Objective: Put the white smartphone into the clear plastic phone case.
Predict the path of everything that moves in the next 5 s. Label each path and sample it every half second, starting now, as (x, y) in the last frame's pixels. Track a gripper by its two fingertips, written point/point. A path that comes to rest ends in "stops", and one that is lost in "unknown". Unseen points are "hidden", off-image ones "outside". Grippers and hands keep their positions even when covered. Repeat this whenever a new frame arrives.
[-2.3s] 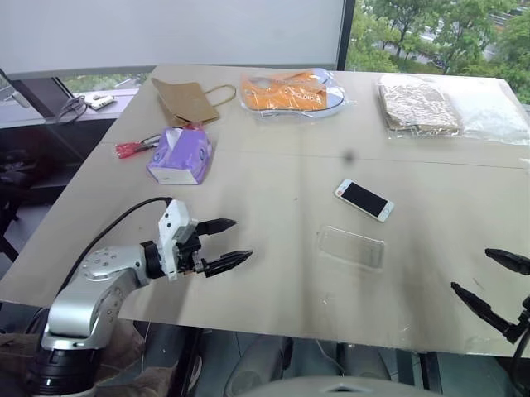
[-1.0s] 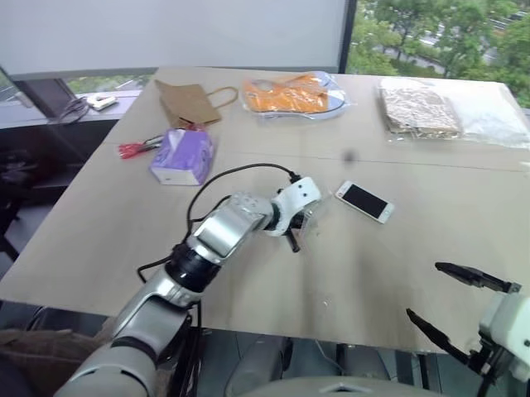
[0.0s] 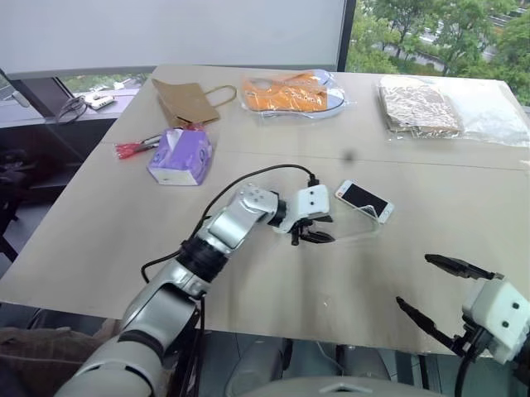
clear plastic phone case: (348, 225) (332, 230) (311, 235) (304, 236) stops
white smartphone: (364, 201) (364, 201) (364, 201) (360, 200) (360, 199) (331, 212) (315, 230) (316, 238) stops
left gripper: (333, 220)/(335, 240) (325, 231)/(326, 245) (303, 241)/(304, 248) (287, 227)/(289, 250) (254, 218)/(261, 248) (230, 223)/(239, 250) (224, 225)/(234, 251) (226, 227)/(236, 253) stops
right gripper: (425, 256)/(397, 298) (422, 248)/(394, 287) (417, 232)/(390, 269) (390, 204)/(367, 232) (374, 194)/(359, 214) (345, 202)/(336, 230) (329, 215)/(324, 248) (329, 223)/(326, 255) (324, 221)/(322, 252) (326, 216)/(323, 247) (327, 218)/(326, 249)

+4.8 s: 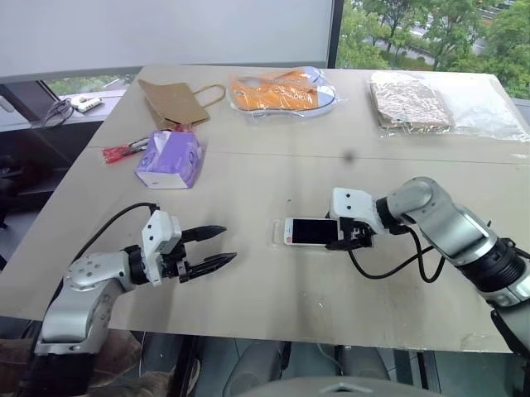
clear plastic phone case: (301, 236) (303, 238) (301, 240) (300, 240) (301, 241) (303, 242) (304, 242) (308, 239) (316, 237) (318, 240) (318, 241)
white smartphone: (316, 232) (314, 237) (311, 240) (310, 240) (312, 241) (313, 241) (314, 241) (319, 240) (327, 240) stops
left gripper: (227, 228)/(237, 254) (232, 226)/(241, 253) (240, 221)/(248, 248) (244, 220)/(253, 246) (247, 219)/(256, 244) (249, 219)/(260, 243) (255, 221)/(263, 237) (270, 230)/(271, 233) (283, 230)/(283, 234) (269, 235)/(270, 239) (264, 239)/(265, 242)
right gripper: (326, 216)/(325, 246) (324, 213)/(322, 244) (307, 215)/(304, 234) (296, 231)/(295, 235) (313, 223)/(313, 227) (331, 216)/(330, 219) (359, 233)/(359, 236) (346, 241)/(345, 244) (356, 236)/(355, 239) (364, 239)/(363, 242) (363, 243)/(362, 247)

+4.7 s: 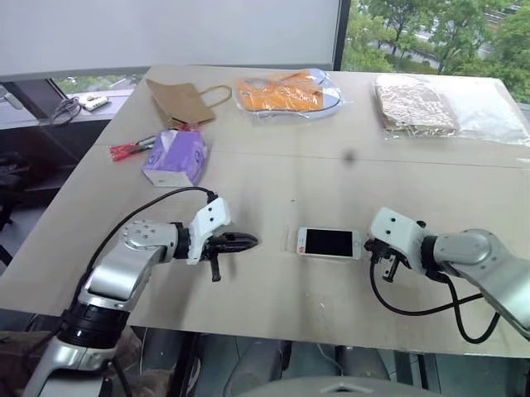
clear plastic phone case: (317, 242) (319, 241) (321, 239) (318, 237) (312, 234) (307, 235) (305, 236) (304, 238) (301, 240) (304, 239) (307, 238)
white smartphone: (329, 242) (327, 241) (325, 239) (319, 236) (312, 233) (307, 234) (305, 236) (304, 237) (301, 239) (304, 238) (307, 238)
left gripper: (257, 239)/(258, 242) (269, 239)/(270, 242) (281, 240)/(282, 242) (284, 240)/(285, 242) (277, 238)/(278, 241) (292, 236)/(293, 239) (302, 236)/(304, 239) (299, 237)/(301, 240) stops
right gripper: (365, 243)/(364, 246) (362, 244)/(361, 247) (358, 244)/(357, 247) (351, 242)/(350, 245) (344, 236)/(343, 239) (341, 238)/(340, 241) (334, 242)/(334, 245) (325, 243)/(324, 246) (310, 243)/(309, 246) (317, 238)/(316, 242) (325, 233)/(324, 237)

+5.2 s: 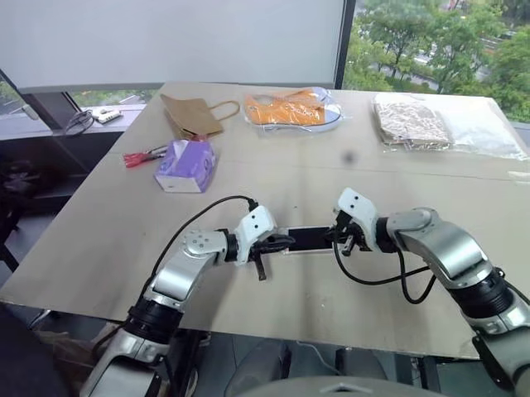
left gripper: (294, 238)/(296, 241) (291, 239)/(293, 242) (266, 219)/(268, 222) (277, 229)/(278, 232) (274, 229)/(276, 231) (277, 231)/(279, 234) (286, 235)/(288, 238) (296, 238)/(297, 241) (293, 241)/(295, 244) (293, 241)/(295, 244) (284, 225)/(290, 232)
right gripper: (325, 233)/(324, 237) (317, 233)/(316, 237) (342, 217)/(341, 220) (344, 233)/(343, 237) (340, 235)/(339, 238) (338, 234)/(337, 238) (333, 230)/(332, 234) (328, 227)/(327, 230) (330, 228)/(329, 232) (333, 235)/(332, 238) (347, 236)/(340, 248)

